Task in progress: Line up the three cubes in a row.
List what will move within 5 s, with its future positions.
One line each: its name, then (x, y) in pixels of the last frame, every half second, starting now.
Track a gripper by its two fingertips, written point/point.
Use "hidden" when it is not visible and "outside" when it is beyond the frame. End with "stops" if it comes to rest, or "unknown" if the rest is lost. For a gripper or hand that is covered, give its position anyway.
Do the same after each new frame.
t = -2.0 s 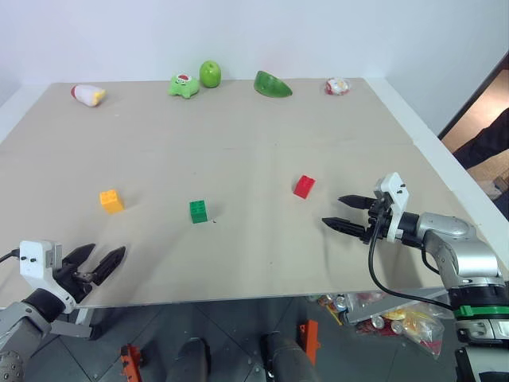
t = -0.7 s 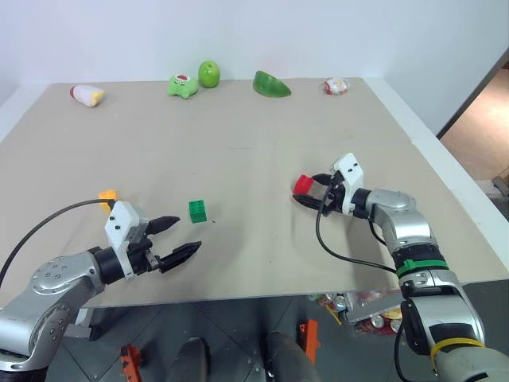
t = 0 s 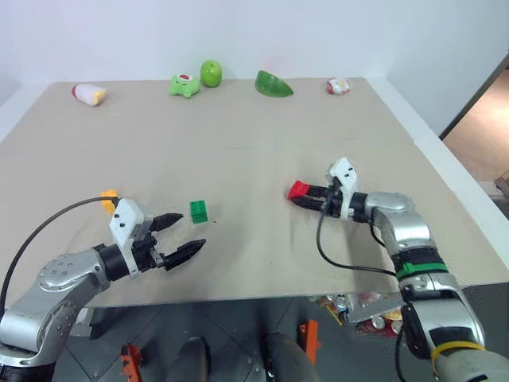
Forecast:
red cube: (298, 192) (294, 224) (289, 232) (289, 236) stops
green cube: (198, 212) (198, 212) (198, 212) (198, 212) (198, 212) (198, 212) (198, 212) (196, 211) (215, 223) (242, 235) (241, 234)
left gripper: (184, 215)/(206, 240) (185, 228)/(200, 255) (185, 228)/(200, 258) (183, 225)/(200, 254) (171, 224)/(189, 250) (166, 222)/(182, 248) (185, 202)/(197, 228) (193, 204)/(209, 222) (214, 217)/(224, 233) (241, 228)/(246, 248) (227, 231)/(229, 259)
right gripper: (300, 188)/(290, 200) (294, 216)/(288, 234) (288, 223)/(284, 242) (288, 225)/(285, 247) (289, 214)/(291, 247) (296, 178)/(297, 216) (289, 184)/(288, 222) (290, 182)/(287, 220) (297, 187)/(292, 222) (307, 191)/(299, 223) (308, 189)/(301, 222)

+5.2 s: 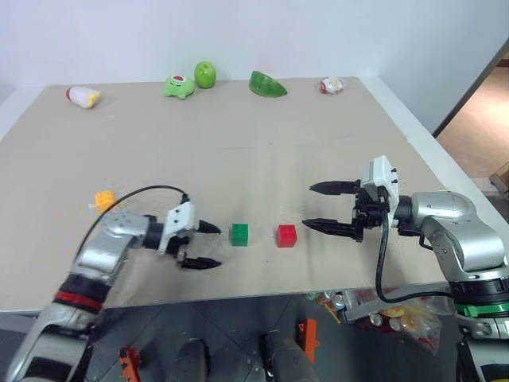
yellow cube: (111, 201) (111, 201) (111, 201) (110, 200) (110, 199) (109, 198) (108, 197) (112, 203) (171, 228) (190, 229) (194, 231)
left gripper: (222, 232)/(222, 263) (153, 225)/(166, 250) (91, 214)/(118, 220) (94, 208)/(121, 213) (93, 204)/(121, 208) (93, 201)/(122, 204) (102, 193)/(127, 194) (109, 199)/(132, 200) (182, 224)/(189, 236) (205, 225)/(207, 240) (209, 229)/(210, 243)
right gripper: (309, 188)/(301, 221) (296, 190)/(293, 227) (264, 193)/(267, 235) (265, 192)/(267, 235) (266, 193)/(267, 235) (267, 193)/(267, 235) (268, 193)/(268, 233) (268, 190)/(267, 231) (293, 189)/(289, 226) (309, 188)/(302, 223) (312, 188)/(304, 222)

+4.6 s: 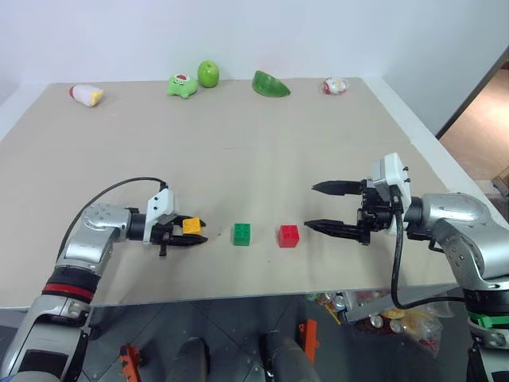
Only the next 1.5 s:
yellow cube: (192, 228) (195, 232) (198, 233) (201, 235)
left gripper: (206, 224)/(208, 239) (210, 230)/(211, 244) (210, 226)/(211, 247) (209, 221)/(211, 249)

